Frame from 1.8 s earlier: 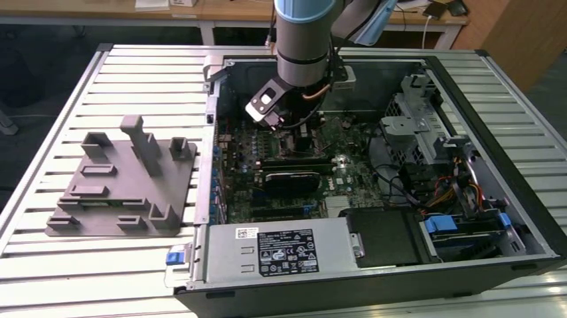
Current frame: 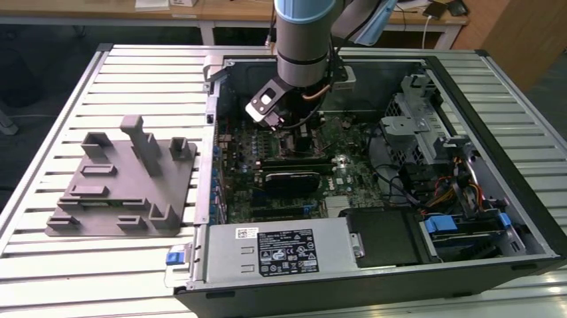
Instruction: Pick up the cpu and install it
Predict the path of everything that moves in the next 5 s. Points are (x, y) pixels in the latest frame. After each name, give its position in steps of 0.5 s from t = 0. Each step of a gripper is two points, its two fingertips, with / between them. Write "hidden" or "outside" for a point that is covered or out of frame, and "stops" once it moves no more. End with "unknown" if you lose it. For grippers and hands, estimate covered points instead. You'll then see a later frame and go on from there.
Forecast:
gripper: (298, 156)/(295, 137) (298, 156)/(295, 137) (299, 154)/(295, 135) (299, 153)/(295, 134) (298, 151)/(296, 137) (298, 149)/(296, 140) stops

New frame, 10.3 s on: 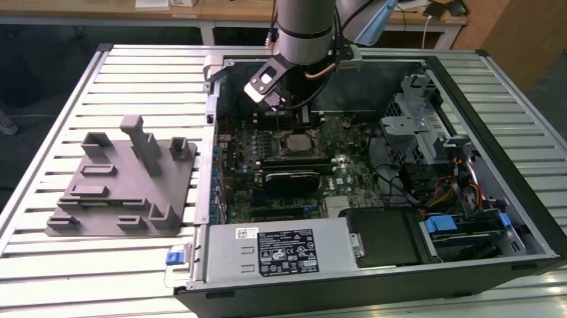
gripper: (298, 135)/(298, 135) (298, 134)/(298, 134) (299, 133)/(299, 132) (299, 131)/(299, 131) (299, 129)/(299, 128) (299, 128)/(299, 128) (301, 128)/(301, 128) (305, 128)/(305, 127) (308, 128)/(308, 127) (313, 128)/(313, 127) (318, 127)/(318, 127)

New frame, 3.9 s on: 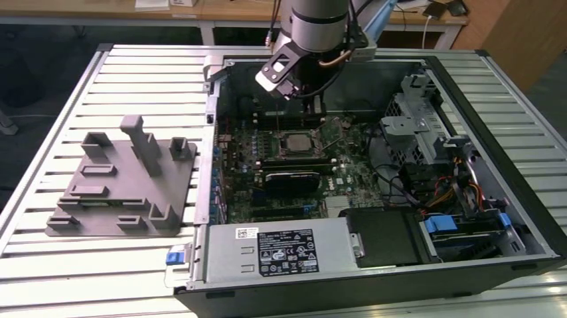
gripper: (308, 128)/(308, 127) (312, 128)/(312, 127) (317, 127)/(317, 127) (323, 127)/(323, 127) (327, 127)/(327, 127) (329, 127)/(329, 126) (329, 126)/(329, 126) (331, 126)/(331, 126) (336, 126)/(336, 126) (341, 126)/(341, 125) (346, 126)/(345, 125)

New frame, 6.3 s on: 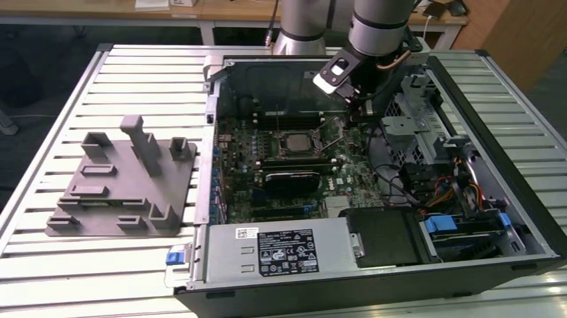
metal CPU socket retention frame: (330, 135) (330, 135) (330, 135) (330, 135) (330, 135) (329, 134) (327, 133) (323, 132) (319, 131) (314, 131) (299, 141)
gripper: (350, 129)/(350, 128) (350, 129)/(350, 128) (350, 129)/(350, 129) (350, 129)/(350, 129) (350, 129)/(350, 129) (348, 129)/(348, 129) (344, 129)/(344, 129) (338, 129)/(338, 129) (332, 129)/(331, 129) (325, 129)/(325, 129) (323, 129)/(323, 129)

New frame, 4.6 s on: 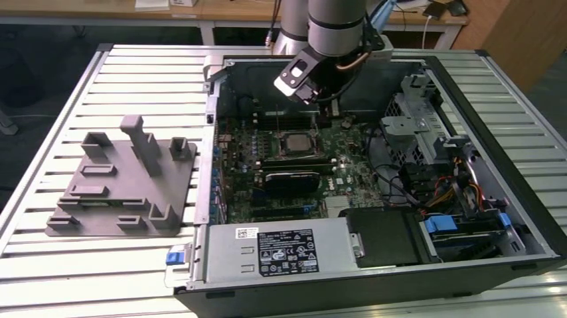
metal CPU socket retention frame: (313, 131) (299, 141) stops
gripper: (324, 129)/(324, 129) (323, 129)/(323, 129) (320, 130)/(320, 130) (318, 130)/(318, 130) (317, 131)/(317, 131) (311, 132)/(311, 132) (305, 134)/(305, 134) (301, 137)/(301, 136) stops

